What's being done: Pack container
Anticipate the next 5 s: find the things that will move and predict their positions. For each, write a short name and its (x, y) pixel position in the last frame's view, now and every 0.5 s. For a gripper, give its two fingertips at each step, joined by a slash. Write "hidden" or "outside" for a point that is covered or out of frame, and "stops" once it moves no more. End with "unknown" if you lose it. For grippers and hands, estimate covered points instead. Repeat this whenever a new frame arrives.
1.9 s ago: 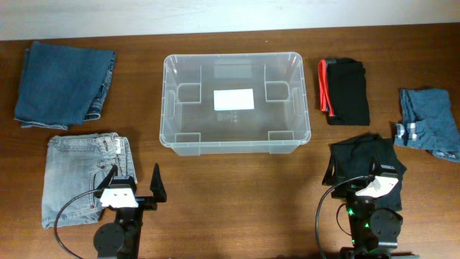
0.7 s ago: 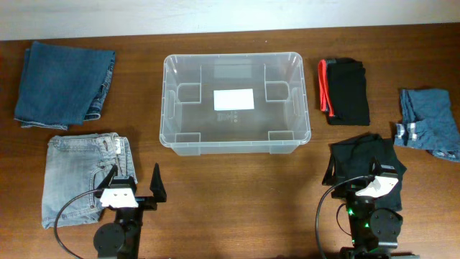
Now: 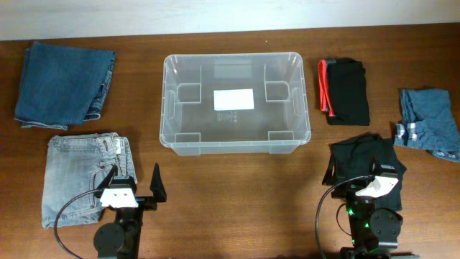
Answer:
robot's right gripper: (335, 153)/(370, 158) (329, 153)/(363, 157) (315, 156)/(346, 150) (366, 117)/(409, 133) (369, 71)/(414, 74) (359, 96)/(390, 94) (353, 103)/(381, 100) (351, 105)/(378, 102) (343, 102)/(369, 96) (345, 98)/(371, 92) (346, 99)/(374, 95)

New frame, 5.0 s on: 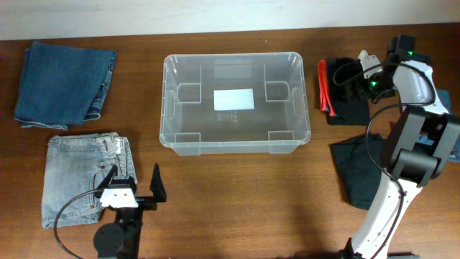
black shorts with red waistband: (344, 91) (342, 92) (339, 92) (339, 92) (339, 92) (338, 92) (340, 66) (279, 54) (197, 72) (188, 77) (198, 92)
robot's right gripper: (346, 99)/(374, 95) (340, 99)/(363, 96) (340, 99)/(363, 97) (342, 97)/(362, 98) (350, 99)/(359, 99) (353, 100)/(353, 100) (350, 55)/(350, 55) (275, 47)/(275, 47) (192, 59)/(192, 59) (189, 69)/(189, 69) (186, 84)/(186, 85)

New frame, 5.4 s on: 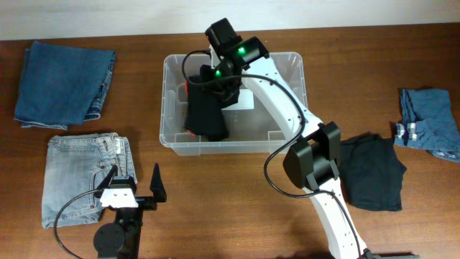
black shorts with red waistband: (207, 105) (212, 108) (213, 108) (213, 110) (212, 112) (212, 112) (213, 112) (213, 112) (213, 112) (213, 112) (206, 112)
robot's right gripper: (202, 90)/(215, 91) (215, 82)/(236, 79) (214, 93)/(214, 93) (219, 116)/(219, 116) (215, 133)/(215, 133) (211, 83)/(211, 83) (226, 96)/(226, 96) (227, 91)/(227, 91) (245, 106)/(245, 106) (233, 114)/(233, 114) (221, 112)/(221, 112)

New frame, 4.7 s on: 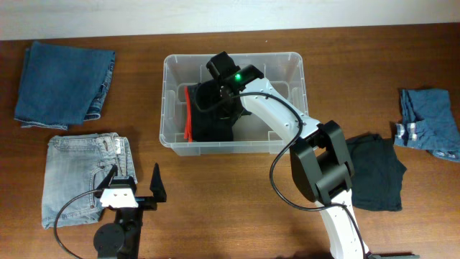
robot's right gripper: (227, 113)/(227, 113) (219, 112)/(219, 112) (238, 109)/(238, 109) (232, 118)/(232, 118) (224, 118)/(224, 118) (213, 117)/(213, 117) (207, 114)/(207, 114) (236, 97)/(237, 97) (232, 100)/(232, 100) (229, 104)/(229, 104) (232, 121)/(232, 121)

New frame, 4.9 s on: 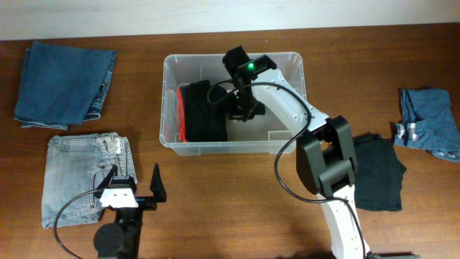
robot's right gripper: (240, 117)/(240, 117) (220, 124)/(220, 124) (243, 82)/(265, 79) (372, 78)/(405, 91) (394, 117)/(431, 141) (381, 146)/(409, 176) (368, 163)/(390, 194) (339, 155)/(375, 166) (354, 167)/(391, 170) (342, 167)/(378, 172) (351, 160)/(386, 170)

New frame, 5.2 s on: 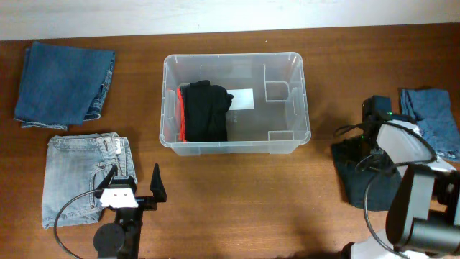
plain dark folded garment: (369, 172) (376, 173) (382, 175) (383, 175) (383, 174) (383, 174) (384, 174) (384, 174) (388, 173) stops
robot's right gripper: (351, 163)/(385, 172) (360, 164)/(393, 177) (371, 162)/(405, 176) (360, 155)/(396, 158) (364, 157)/(401, 160) (361, 162)/(397, 165) (359, 168)/(394, 170) (366, 169)/(400, 172) (372, 168)/(406, 174) (380, 167)/(394, 171) (386, 171)/(386, 171)

